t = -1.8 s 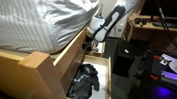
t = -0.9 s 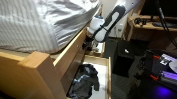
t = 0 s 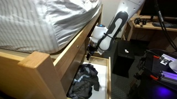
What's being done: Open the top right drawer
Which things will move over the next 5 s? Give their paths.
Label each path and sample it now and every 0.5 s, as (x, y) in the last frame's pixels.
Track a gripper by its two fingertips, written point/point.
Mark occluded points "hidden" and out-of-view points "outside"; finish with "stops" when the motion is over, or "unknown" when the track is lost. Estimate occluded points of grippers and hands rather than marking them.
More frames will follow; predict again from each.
gripper: (91, 55)/(88, 59) (101, 62)/(97, 68) (100, 53)/(95, 57) (104, 35)/(98, 35) (106, 28)/(99, 28) (108, 22)/(102, 19) (108, 23)/(102, 20) (103, 32)/(97, 29) (103, 33)/(97, 30) (103, 35)/(97, 32) (99, 36)/(94, 33)

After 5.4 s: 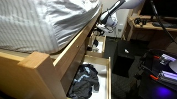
gripper: (99, 36)/(93, 33) (97, 38)/(91, 35) (97, 38)/(91, 35) (98, 35)/(93, 32) (98, 37)/(93, 34) (98, 37)/(93, 34) (96, 36)/(91, 32) (97, 38)/(92, 34) (96, 38)/(92, 34) (103, 35)/(98, 33) (109, 33)/(103, 32)

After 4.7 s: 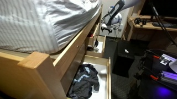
gripper: (108, 34)/(102, 32) (108, 33)/(102, 31) (102, 34)/(96, 31) (101, 34)/(97, 31) (102, 36)/(97, 33) (99, 32)/(94, 29) (98, 34)/(93, 30) (97, 34)/(93, 31) (98, 36)/(93, 33) (98, 37)/(93, 34) (103, 37)/(98, 35)

